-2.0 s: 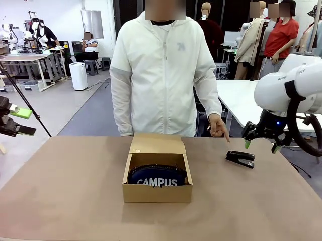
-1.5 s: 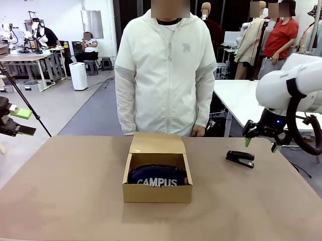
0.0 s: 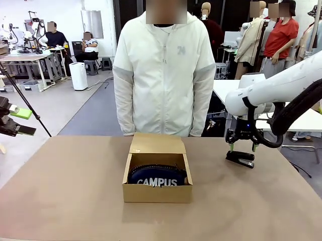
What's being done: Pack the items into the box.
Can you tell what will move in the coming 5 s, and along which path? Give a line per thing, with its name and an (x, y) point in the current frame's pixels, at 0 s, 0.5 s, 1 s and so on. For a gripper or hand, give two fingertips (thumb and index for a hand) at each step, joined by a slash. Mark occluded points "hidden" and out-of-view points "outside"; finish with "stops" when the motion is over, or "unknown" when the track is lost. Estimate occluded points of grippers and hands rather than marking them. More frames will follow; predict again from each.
black stapler: (241, 159) (241, 159) (241, 159) (241, 159) (240, 160) (245, 153) (251, 144) (257, 136) (264, 138) (243, 136) (186, 134)
robot's right gripper: (253, 151)/(233, 149) (244, 146)/(230, 151) (242, 147)/(233, 155) (243, 154)/(234, 161) (242, 159)/(236, 165) (241, 161)/(238, 164) (242, 161)/(239, 164) (257, 140)/(252, 141) (267, 140)/(260, 141) (250, 139)/(245, 140) (182, 131)/(179, 136)

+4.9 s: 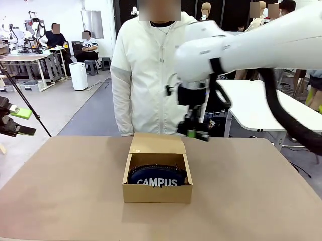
black stapler: (193, 132) (156, 141) (154, 158) (155, 164) hidden hidden hidden hidden hidden hidden hidden
robot's right gripper: (194, 131)/(191, 136) (157, 139)/(156, 145) (155, 158)/(155, 163) (155, 163)/(156, 168) (155, 158)/(156, 168) (159, 142)/(159, 155) (204, 119)/(198, 125) (285, 139)/(273, 127) (308, 155)/(302, 128) (303, 156)/(296, 129) (304, 157)/(297, 130)

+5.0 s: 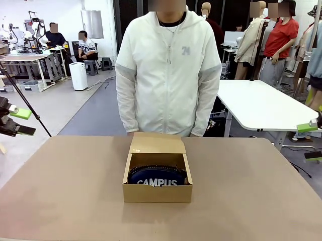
hand on the left: (140, 144)/(136, 150) (144, 134)/(138, 140) (148, 125)/(139, 131) (152, 115)/(140, 122) (151, 129)/(141, 138) (151, 138)/(143, 148) (153, 125)/(149, 134) (149, 121)/(148, 127) (141, 133)/(138, 140) (135, 143)/(131, 150) (135, 144)/(131, 150)
hand on the right: (189, 145)/(192, 151) (182, 134)/(188, 141) (176, 123)/(184, 130) (169, 111)/(180, 120) (165, 126)/(175, 135) (161, 135)/(171, 145) (163, 123)/(168, 133) (169, 118)/(171, 126) (180, 132)/(182, 139) (188, 144)/(191, 150) (189, 144)/(192, 150)
robot's left gripper: (30, 117)/(35, 131) (30, 117)/(35, 131) (30, 117)/(35, 131) (30, 117)/(35, 131) (30, 117)/(35, 131) (53, 106)/(53, 123) (124, 96)/(114, 114) (125, 91)/(114, 109) (125, 95)/(114, 112) (121, 123)/(111, 141) (124, 140)/(119, 157)
robot's right gripper: (304, 157)/(297, 130) (304, 157)/(297, 130) (304, 157)/(297, 130) (304, 157)/(297, 130) (304, 157)/(297, 130) (287, 158)/(278, 133) (230, 156)/(216, 140) (238, 157)/(224, 141) (238, 157)/(224, 142) (226, 152)/(215, 136) (200, 157)/(192, 141)

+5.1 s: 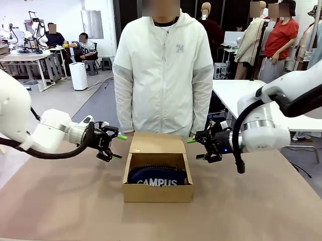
black stapler: hidden hidden hidden hidden hidden (156, 167) (156, 169) (153, 180) hidden hidden hidden
navy CAMPUS pencil case: (157, 179) (157, 179) (157, 179) (157, 179) (156, 178) (155, 177) (152, 183) (148, 192) stops
robot's left gripper: (127, 140)/(122, 157) (128, 139)/(123, 156) (133, 138)/(130, 156) (137, 140)/(135, 155) (139, 144)/(138, 150) (140, 146)/(140, 146) (140, 141)/(140, 141) (138, 150)/(138, 150) (138, 146)/(138, 151) (142, 142)/(143, 147) (143, 141)/(143, 144)
robot's right gripper: (196, 157)/(189, 141) (196, 157)/(189, 141) (185, 156)/(182, 139) (176, 154)/(175, 139) (176, 149)/(176, 143) (175, 144)/(175, 142) (177, 140)/(177, 138) (178, 141)/(178, 139) (177, 142)/(177, 141) (176, 141)/(176, 137) (176, 142)/(176, 137)

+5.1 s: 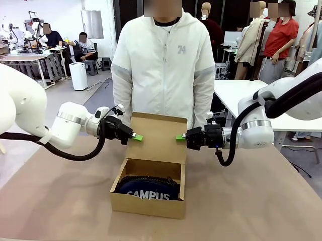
brown cardboard box: (152, 167) (152, 167) (152, 167) (152, 170) (153, 176) (154, 183) (153, 189) (153, 193) (152, 202) stops
navy CAMPUS pencil case: (148, 191) (148, 191) (148, 191) (150, 197) (151, 202) (152, 206) stops
robot's left gripper: (142, 140)/(143, 143) (142, 141)/(143, 144) (142, 141)/(143, 144) (140, 148)/(142, 147) (134, 158)/(138, 155) (139, 158)/(142, 154) (139, 167)/(142, 161) (136, 169)/(141, 160) (117, 173)/(125, 156) (99, 148)/(103, 134) (131, 163)/(133, 152)
robot's right gripper: (176, 142)/(176, 137) (177, 144)/(177, 139) (176, 144)/(176, 140) (173, 148)/(172, 147) (172, 155)/(170, 158) (173, 160)/(174, 164) (176, 156)/(178, 161) (175, 162)/(177, 168) (192, 162)/(198, 174) (202, 146)/(205, 152) (175, 169)/(176, 179)

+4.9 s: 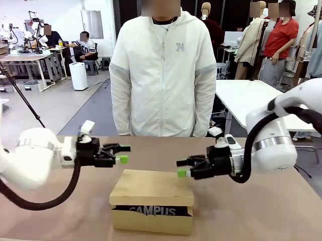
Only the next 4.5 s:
brown cardboard box: (152, 202) (152, 202) (152, 202) (152, 202) (152, 202) (152, 202) (152, 202) (152, 202) (155, 193) (157, 189)
navy CAMPUS pencil case: (152, 206) (152, 206) (152, 206) (152, 206) (152, 206) (152, 206) (152, 206) (152, 206) (155, 196) (157, 193)
hand on the left: outside outside outside outside outside (136, 136)/(133, 140) (134, 136)/(131, 141) (135, 176)/(124, 189) (138, 188)/(129, 200) (138, 187)/(132, 195)
hand on the right: outside outside outside outside outside (196, 140)/(199, 145) (186, 138)/(187, 143) (170, 179)/(171, 193) (168, 190)/(170, 201) (170, 190)/(173, 197)
robot's left gripper: (127, 157)/(129, 146) (130, 182)/(135, 168) (131, 184)/(136, 169) (131, 172)/(136, 159) (112, 138)/(116, 140) (66, 126)/(70, 144) (70, 127)/(73, 145) stops
robot's right gripper: (177, 163)/(177, 171) (177, 179)/(177, 194) (177, 179)/(176, 195) (179, 169)/(181, 180) (208, 147)/(213, 138) (253, 158)/(254, 139) stops

